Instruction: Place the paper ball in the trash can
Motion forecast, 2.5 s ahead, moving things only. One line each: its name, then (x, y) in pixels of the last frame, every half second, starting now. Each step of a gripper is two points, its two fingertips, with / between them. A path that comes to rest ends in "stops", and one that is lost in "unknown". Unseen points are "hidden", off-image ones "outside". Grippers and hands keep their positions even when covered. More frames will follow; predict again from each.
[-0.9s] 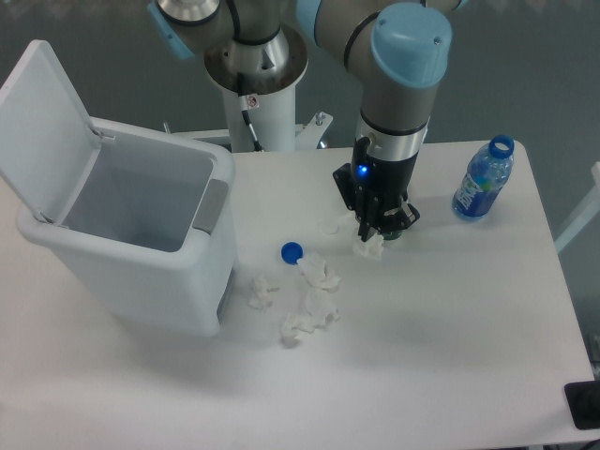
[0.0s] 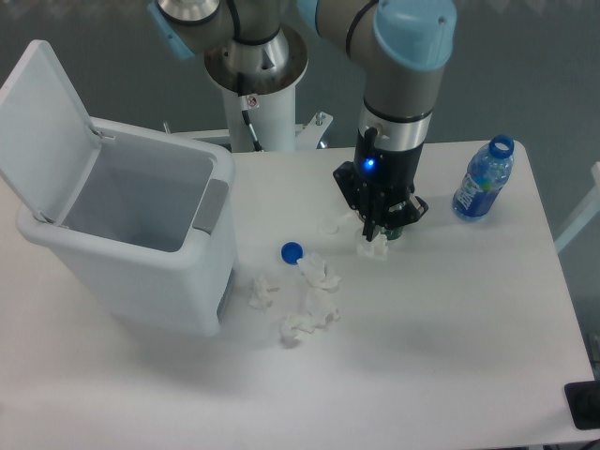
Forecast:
crumpled white paper ball: (372, 247) (347, 221) (309, 186) (242, 159) (177, 166) hidden
gripper: (373, 236)/(371, 236) (358, 214)/(357, 213) (317, 170)/(314, 170) (248, 142)/(245, 141) (172, 152)/(168, 151) (163, 165)/(123, 139)

